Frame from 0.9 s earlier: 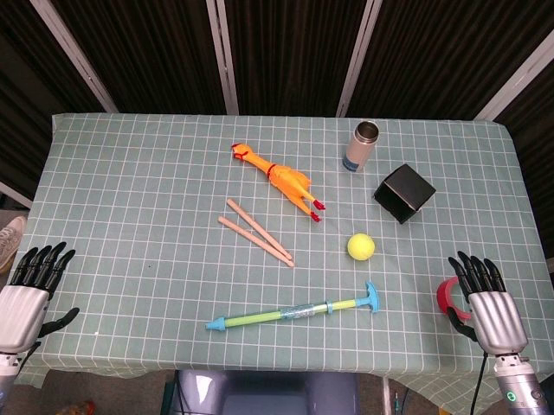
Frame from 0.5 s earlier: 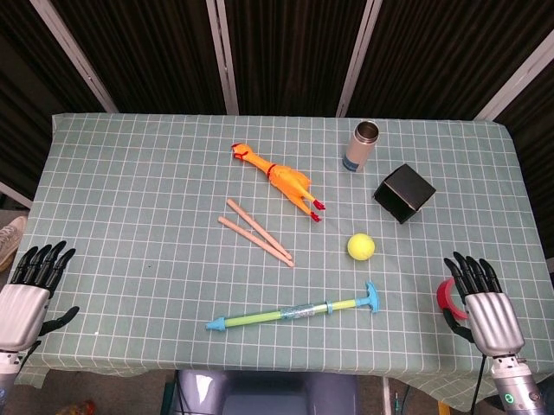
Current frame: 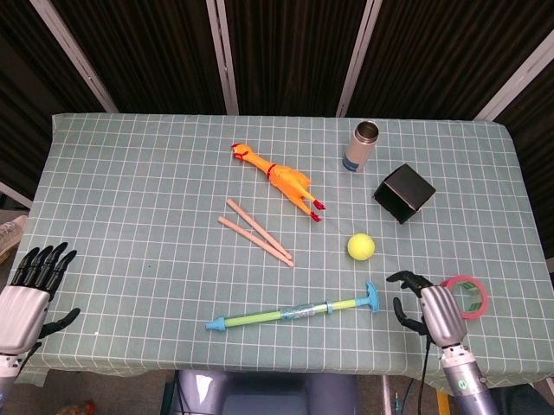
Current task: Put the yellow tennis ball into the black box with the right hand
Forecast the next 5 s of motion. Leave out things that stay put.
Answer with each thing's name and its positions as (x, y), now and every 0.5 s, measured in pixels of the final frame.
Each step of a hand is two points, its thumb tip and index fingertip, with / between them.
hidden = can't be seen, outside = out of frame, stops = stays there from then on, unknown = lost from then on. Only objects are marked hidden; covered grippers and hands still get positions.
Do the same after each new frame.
yellow tennis ball: (361, 246) (361, 246) (361, 246) (365, 242) (375, 234) (391, 227) (401, 219) (404, 207) (402, 196) stops
left robot hand: (80, 310)/(75, 252) (79, 305)/(75, 247) (79, 301)/(75, 242) (80, 299)/(77, 241) (80, 296)/(77, 238) (80, 294)/(77, 236) (84, 292)/(83, 234) (88, 290)/(87, 233) (90, 289)/(90, 232) (89, 290)/(89, 233) (86, 296)/(84, 238)
right robot hand: (396, 298)/(387, 279) (360, 285)/(351, 269) (352, 274)/(343, 261) (356, 269)/(348, 249) (361, 262)/(355, 237) (374, 254)/(367, 229) (390, 246)/(382, 222) (400, 241)/(392, 215) (402, 238)/(397, 209) (399, 237)/(396, 206) (396, 248)/(389, 214)

